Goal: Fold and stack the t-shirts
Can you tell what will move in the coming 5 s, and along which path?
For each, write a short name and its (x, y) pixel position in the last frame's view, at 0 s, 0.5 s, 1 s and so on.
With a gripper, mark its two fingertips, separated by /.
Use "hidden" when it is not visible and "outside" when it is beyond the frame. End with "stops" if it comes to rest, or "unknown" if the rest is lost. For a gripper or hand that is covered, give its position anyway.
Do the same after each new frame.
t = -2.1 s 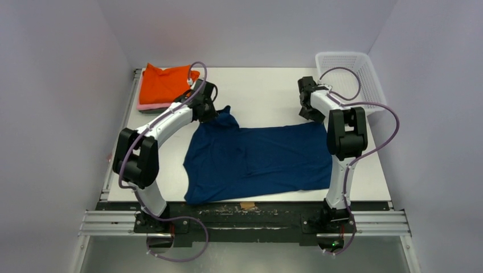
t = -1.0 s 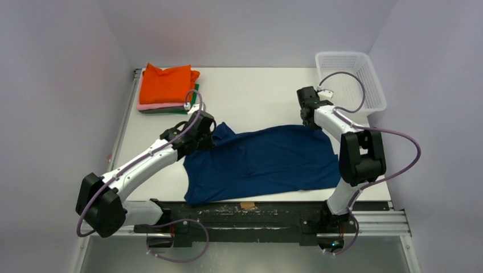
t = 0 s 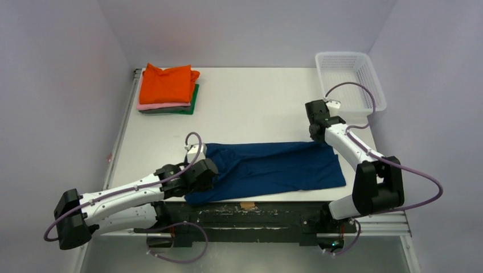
navy blue printed t-shirt: (261, 170) (261, 170) (261, 170) (261, 170) (261, 170) (261, 170) (261, 167) (258, 153) stops
robot's left gripper: (209, 182)/(210, 182) (200, 183)/(221, 183) (218, 161)/(232, 164) (228, 170)/(228, 170) (236, 166)/(246, 169) (219, 163)/(240, 164) (217, 157)/(235, 149) (243, 121)/(258, 111) (264, 107)/(275, 94) (259, 106)/(271, 95) (192, 127)/(211, 120)
robot's right gripper: (323, 138)/(324, 138) (327, 139)/(343, 149) (315, 136)/(331, 144) (316, 138)/(332, 146) (315, 139)/(332, 148) (304, 137)/(320, 144) (288, 146)/(304, 151) (259, 163)/(276, 163) (241, 188)/(255, 181) (256, 167)/(276, 161) (246, 133)/(264, 128)

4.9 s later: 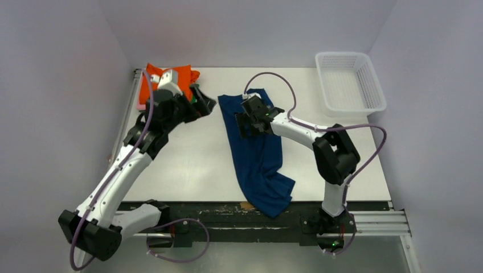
navy blue printed t-shirt: (257, 151) (256, 150) (258, 137) (258, 133) (258, 133) (258, 133) (254, 138) (253, 148) (254, 141) (254, 132) (254, 127)
robot's left gripper: (197, 108)/(216, 102) (184, 169)/(203, 161) (185, 164)/(205, 156) (223, 168)/(240, 167) (261, 192)/(270, 196) (267, 194)/(267, 194) (251, 197)/(251, 197) (229, 213)/(229, 213) (232, 185)/(232, 185) (237, 143)/(237, 143) (235, 129)/(237, 130)
robot's right gripper: (245, 133)/(265, 128) (242, 124)/(260, 122) (242, 96)/(259, 102) (246, 102)/(263, 107) (289, 145)/(307, 152) (294, 166)/(307, 171) (287, 184)/(287, 184) (274, 215)/(274, 215) (274, 182)/(274, 182) (273, 139)/(273, 139) (277, 127)/(277, 127)

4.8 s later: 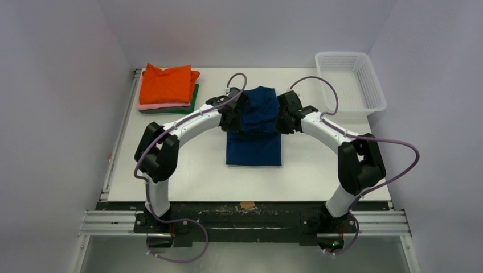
navy blue printed t-shirt: (254, 127) (254, 126) (254, 126) (254, 126) (251, 132) (245, 147) (242, 143) (240, 141) (238, 138) stops
robot's left gripper: (235, 131)/(235, 131) (220, 113)/(240, 111) (219, 160)/(236, 157) (236, 161)/(237, 161) (236, 162)/(236, 162) (228, 181)/(228, 181) (220, 163)/(220, 163) (215, 139)/(215, 139) (214, 128)/(214, 127) (205, 129)/(216, 125) (205, 126)/(222, 119)
robot's right gripper: (277, 130)/(277, 130) (273, 111)/(285, 115) (279, 150)/(289, 153) (279, 160)/(285, 163) (276, 166)/(276, 166) (281, 178)/(281, 178) (275, 149)/(275, 149) (265, 117)/(265, 117) (259, 108)/(259, 108) (251, 107)/(255, 108) (249, 107)/(261, 109)

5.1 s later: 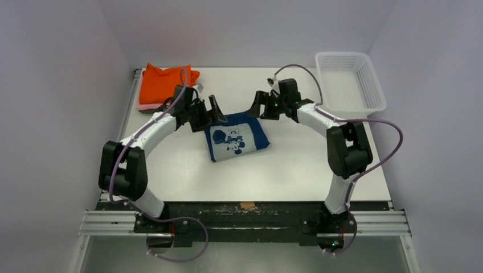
navy blue printed t-shirt: (236, 136) (237, 136) (237, 136) (237, 136) (238, 134) (220, 115) (205, 95) (192, 76) (182, 77) (173, 80) (171, 80)
robot's left gripper: (210, 128)/(226, 121) (218, 142)/(233, 134) (202, 139)/(220, 132) (208, 144)/(223, 137) (222, 132)/(223, 132) (204, 99)/(204, 99) (187, 68)/(187, 68) (181, 57)/(182, 57) (165, 61)/(166, 61) (155, 72)/(156, 72) (139, 70)/(159, 71)
robot's right gripper: (247, 115)/(259, 117) (249, 134)/(259, 137) (259, 116)/(274, 117) (278, 119)/(295, 123) (286, 117)/(304, 122) (288, 117)/(306, 121) (289, 118)/(307, 122) (290, 118)/(308, 122) (290, 119)/(309, 124) (291, 124)/(310, 129) (293, 125)/(311, 129)

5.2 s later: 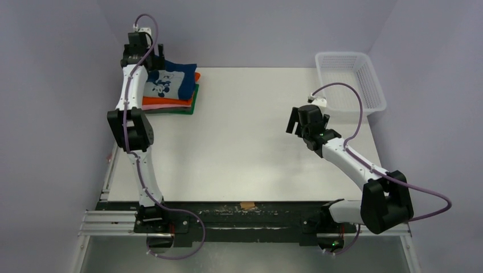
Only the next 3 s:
robot's left gripper: (139, 66)/(160, 65) (155, 53)/(173, 49) (145, 70)/(156, 60) (143, 53)/(156, 42) (177, 63)/(193, 56) (186, 143)/(207, 141) unknown

